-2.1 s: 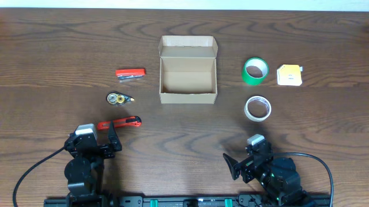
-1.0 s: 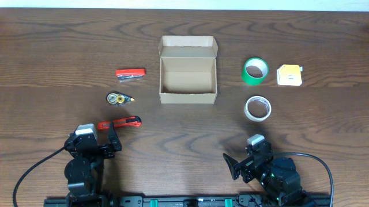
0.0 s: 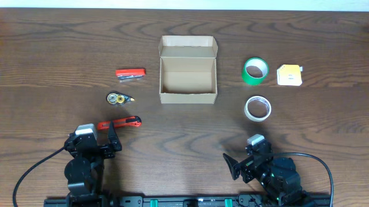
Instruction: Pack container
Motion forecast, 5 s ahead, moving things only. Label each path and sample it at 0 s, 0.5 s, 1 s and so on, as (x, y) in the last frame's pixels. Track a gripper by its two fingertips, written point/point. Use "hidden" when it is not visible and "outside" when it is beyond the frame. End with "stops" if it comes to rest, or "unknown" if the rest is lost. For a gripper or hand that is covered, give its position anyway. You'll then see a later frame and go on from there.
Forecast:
green tape roll: (255, 71) (255, 71) (255, 71) (255, 71) (255, 71) (255, 71) (255, 71) (255, 71) (256, 55) (218, 51) (175, 58)
robot's right gripper: (224, 155)/(248, 141) (224, 155)/(248, 141) (224, 146)/(247, 137) (227, 134)/(244, 131) (232, 119)/(256, 118) (246, 80)/(273, 83) (257, 63)/(281, 67) (256, 66)/(272, 67) (267, 55)/(267, 55) (232, 28)/(233, 28) (182, 58)/(183, 58)

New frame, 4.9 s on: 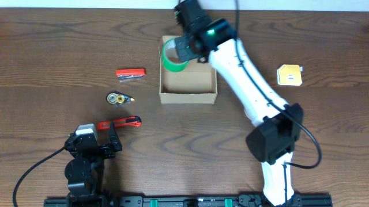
green tape roll: (175, 55) (172, 66) (175, 68) (176, 69) (177, 70) (176, 68) (181, 74) stops
robot's right gripper: (187, 50)/(187, 50) (186, 62)/(186, 62) (189, 65)/(189, 65) (194, 62)/(194, 62) (191, 64)/(191, 64) (190, 66)/(190, 66) (187, 69)/(191, 69) (187, 69)/(194, 70) (210, 60)/(219, 60) (255, 68)/(266, 69) (243, 96)/(255, 97)

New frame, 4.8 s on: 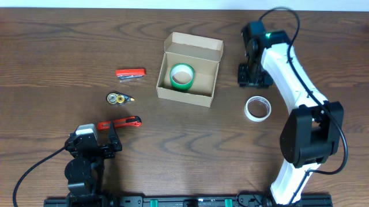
white tape roll: (258, 108) (258, 108) (255, 105) (231, 94) (206, 83) (182, 71) (183, 73) (183, 74) (183, 74) (183, 74) (185, 76)
robot's right gripper: (245, 88)/(256, 89) (240, 104)/(252, 105) (242, 105)/(245, 105) (242, 67)/(242, 67) (180, 56)/(180, 56) (173, 72)/(173, 72) (170, 77)/(174, 76) (166, 79)/(179, 75) (209, 67)/(227, 67) (208, 86)/(224, 88) (218, 89)/(234, 89)

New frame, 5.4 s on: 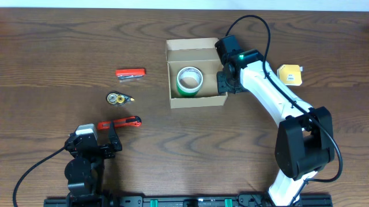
yellow sticky note pad: (289, 75) hidden (289, 75) (289, 75) (289, 75) (289, 75) (289, 75) (270, 51) (217, 57) (188, 73) (188, 75)
robot's right gripper: (224, 88)/(240, 86) (236, 55)/(265, 56) (276, 60)/(303, 68) (279, 65)/(306, 68) (280, 72)/(305, 73) (276, 74)/(300, 75) (279, 75)/(296, 76) (271, 53)/(287, 54) (192, 57)/(209, 52) (180, 76)/(198, 73) (179, 76)/(197, 74)

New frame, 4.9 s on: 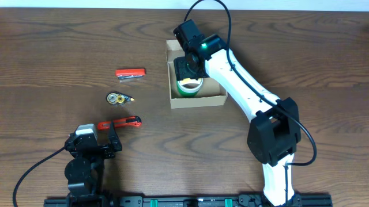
robot's left gripper: (82, 127)/(112, 123) (82, 127)/(112, 123) (82, 127)/(112, 123) (82, 127)/(112, 123) (82, 127)/(112, 123) (83, 125)/(112, 121) (96, 122)/(122, 120) (76, 90)/(106, 82) (90, 58)/(115, 46) (115, 63)/(138, 45) (120, 67)/(135, 45)
robot's right gripper: (179, 75)/(198, 73) (174, 77)/(199, 74) (175, 79)/(201, 76) (204, 58)/(235, 52) (245, 77)/(276, 68) (243, 93)/(272, 80) stops

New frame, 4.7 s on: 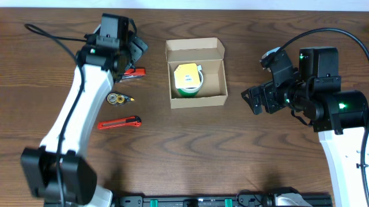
red stapler: (130, 74) (130, 74) (130, 74) (130, 74) (130, 74) (130, 73) (142, 65) (167, 57) (187, 66) (207, 75) (212, 81)
robot's left gripper: (119, 67)/(137, 45) (124, 72)/(138, 51) (128, 80)/(141, 60) (130, 82)/(141, 64) (133, 79)/(138, 70) (135, 76)/(137, 73) (136, 71)/(138, 68) (193, 60)/(198, 59) (213, 77)/(217, 77) (215, 79)/(219, 79) (212, 80)/(226, 78)

